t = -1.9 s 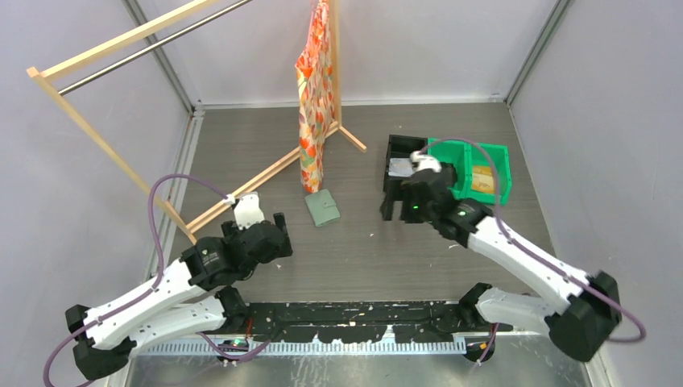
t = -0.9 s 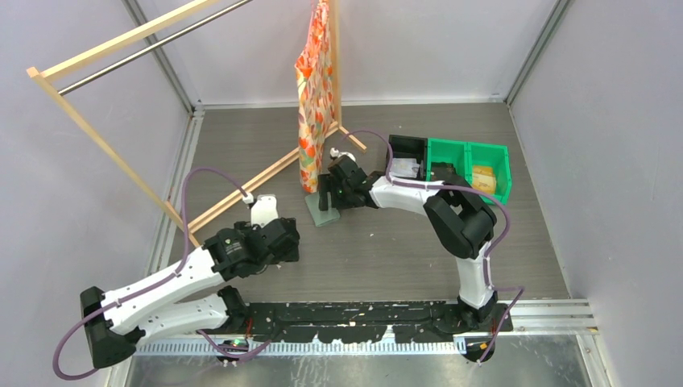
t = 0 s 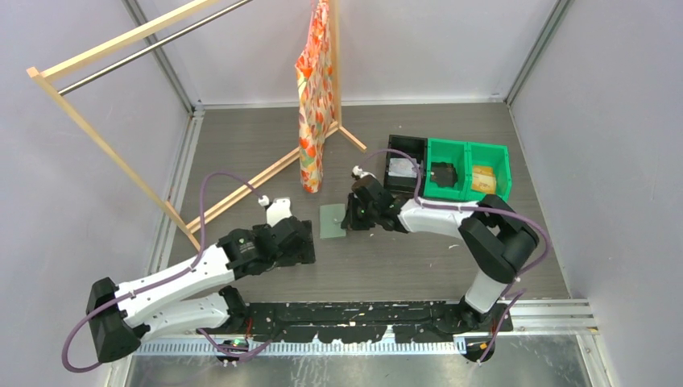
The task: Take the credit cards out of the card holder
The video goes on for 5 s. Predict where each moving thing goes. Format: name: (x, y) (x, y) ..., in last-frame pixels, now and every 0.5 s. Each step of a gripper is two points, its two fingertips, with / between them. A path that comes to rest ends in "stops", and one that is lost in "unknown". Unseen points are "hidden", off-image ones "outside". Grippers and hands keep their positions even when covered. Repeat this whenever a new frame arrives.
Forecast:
green card holder: (333, 220) (349, 247) (354, 246) (357, 248) (355, 248) (352, 247) (352, 246) (360, 245) (361, 237) (360, 230) (357, 225)
robot's left gripper: (279, 254)/(312, 251) (302, 263)/(325, 253) (312, 268)/(328, 255) (313, 262)/(333, 250) (325, 253)/(344, 242) (335, 251)/(352, 239) (335, 251)/(351, 239) (331, 246)/(343, 236) (336, 251)/(344, 237) (348, 228)/(347, 215) (349, 227)/(348, 213)
robot's right gripper: (343, 226)/(344, 226) (358, 250)/(359, 250) (358, 248)/(359, 248) (366, 252)/(378, 256) (359, 251)/(366, 255) (357, 251)/(364, 255) (359, 252)/(360, 252) (366, 244)/(366, 244) (366, 242)/(366, 242) (363, 235)/(363, 235) (359, 220)/(359, 220)

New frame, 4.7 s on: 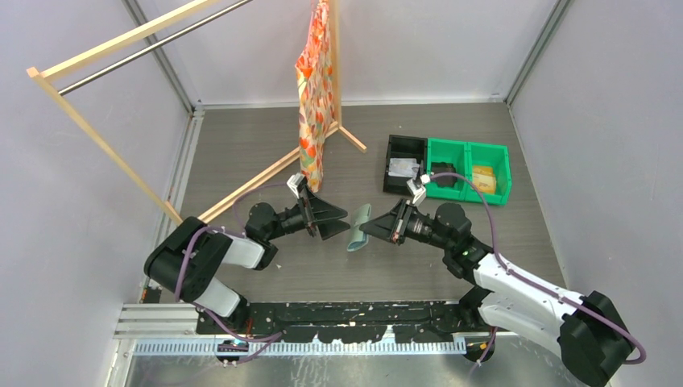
green card holder: (360, 228) (355, 223) (350, 218) (346, 213) (340, 218) (335, 224) (333, 227) (333, 226) (333, 226) (337, 227) (340, 229)
robot's left gripper: (349, 225)/(347, 211) (350, 227)/(348, 211) (349, 214)/(344, 204) (347, 210)/(347, 209) (341, 210)/(342, 209) (335, 224)/(337, 223) stops
robot's right gripper: (361, 228)/(361, 228) (358, 220)/(358, 220) (357, 222)/(357, 222) (358, 222)/(359, 222) (355, 229)/(367, 227) (349, 227)/(364, 222) (334, 233)/(349, 226) (334, 230)/(344, 226) (343, 225)/(343, 225) (359, 226)/(359, 226) (387, 228)/(400, 229)

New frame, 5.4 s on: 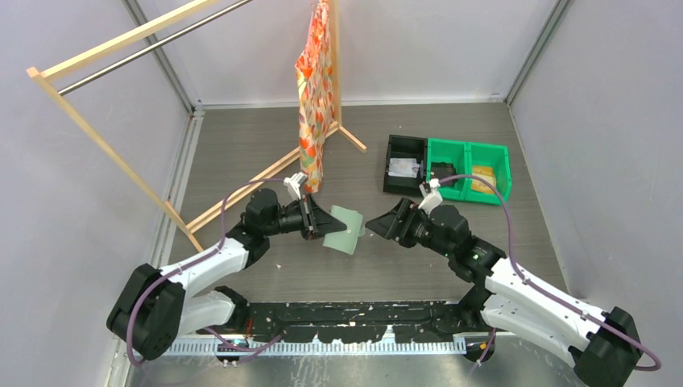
green card holder: (343, 230) (341, 229) (341, 230) (341, 230) (341, 231) (355, 246) (360, 251) (372, 254) (381, 257) stops
robot's left gripper: (344, 228)/(345, 227) (344, 227)/(345, 226) (344, 228)/(345, 227) (344, 228)/(345, 227) (344, 228)/(345, 227) (323, 246)/(340, 236) (322, 253)/(338, 245) (337, 253)/(353, 248) (336, 253)/(353, 249) (350, 257)/(363, 253) (363, 253)/(370, 251)
robot's right gripper: (367, 224)/(381, 230) (356, 221)/(369, 225) (354, 225)/(365, 226) (363, 227)/(372, 228) (364, 230)/(365, 231) (374, 243)/(375, 243) (377, 243)/(378, 243) (407, 260)/(407, 260) (417, 269)/(418, 269) stops

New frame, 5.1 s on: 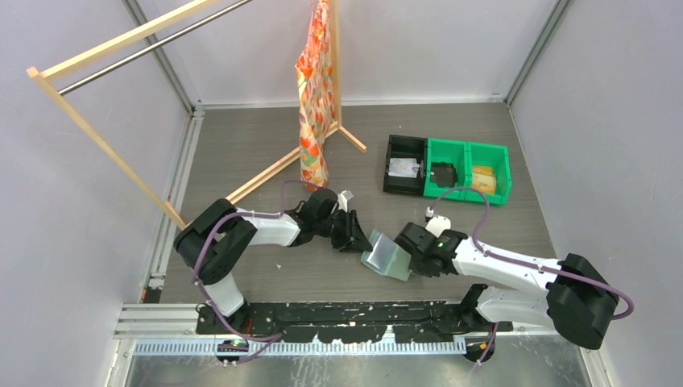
green card holder: (386, 255) (388, 255) (373, 249) (352, 256) (349, 257) stops
robot's left gripper: (368, 251)/(372, 249) (373, 250)/(374, 250) (353, 243)/(353, 243) (333, 251)/(334, 251) (333, 252)/(333, 252) (331, 252)/(331, 252) (316, 252)/(326, 252) (323, 245)/(332, 245) (329, 252)/(335, 252) (349, 258)/(353, 257) (355, 260)/(358, 259)
robot's right gripper: (418, 269)/(418, 269) (418, 268)/(419, 268) (407, 255)/(421, 258) (375, 238)/(390, 242) (351, 241)/(364, 245) (361, 253)/(361, 253) (364, 256)/(364, 256) (370, 251)/(379, 251) (366, 242)/(375, 243) (352, 234)/(358, 235) (359, 247)/(359, 247)

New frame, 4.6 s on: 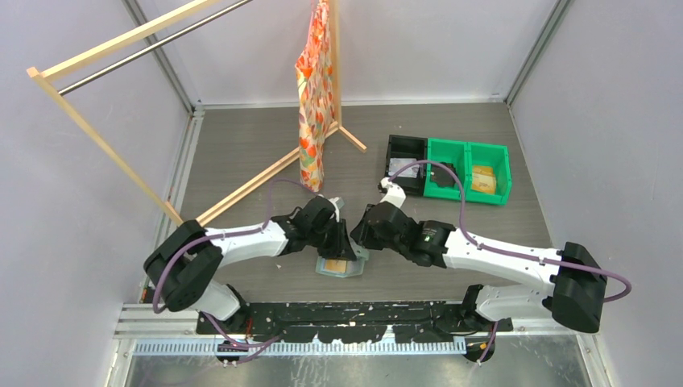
orange credit card: (337, 258) (339, 258) (339, 258) (339, 257) (339, 257) (340, 256) (340, 256) (344, 257) (358, 258) (368, 257) (382, 235)
robot's left gripper: (352, 259)/(356, 258) (355, 260)/(358, 259) (351, 252)/(354, 251) (325, 253)/(331, 252) (322, 260)/(327, 259) (324, 260)/(329, 259) (326, 260)/(330, 259) (328, 260)/(331, 258) stops
robot's right gripper: (352, 234)/(357, 235) (358, 249)/(358, 249) (361, 258)/(362, 258) (359, 256)/(361, 257) (349, 255)/(352, 256) (348, 254)/(350, 255) (347, 253)/(349, 255) (352, 255)/(352, 255) (364, 255)/(364, 255) (375, 254)/(375, 254) (384, 241)/(384, 241)

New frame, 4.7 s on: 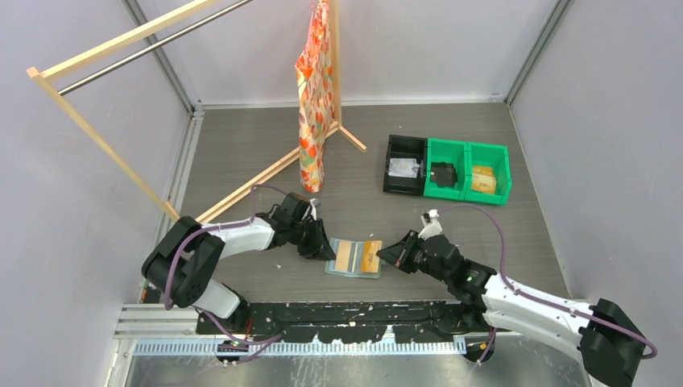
orange credit card: (371, 257) (387, 223) (416, 191) (463, 179) (488, 169) (492, 161) (488, 159) (485, 167) (483, 172) stops
robot's left gripper: (331, 259)/(335, 257) (332, 258)/(335, 257) (321, 253)/(325, 252) (318, 252)/(323, 251) (317, 248)/(322, 247) (315, 245)/(320, 244) (315, 245)/(320, 244) (314, 245)/(319, 244) (315, 244)/(320, 243) (317, 248)/(322, 247) (315, 252)/(320, 251)
robot's right gripper: (379, 254)/(379, 254) (390, 218)/(391, 218) (423, 191)/(423, 191) (475, 175)/(475, 175) (501, 168)/(501, 168) (505, 161)/(505, 161) (499, 160)/(499, 161) (495, 162)/(495, 167) (494, 155)/(497, 170) (359, 231)/(371, 234) (340, 254)/(351, 255)

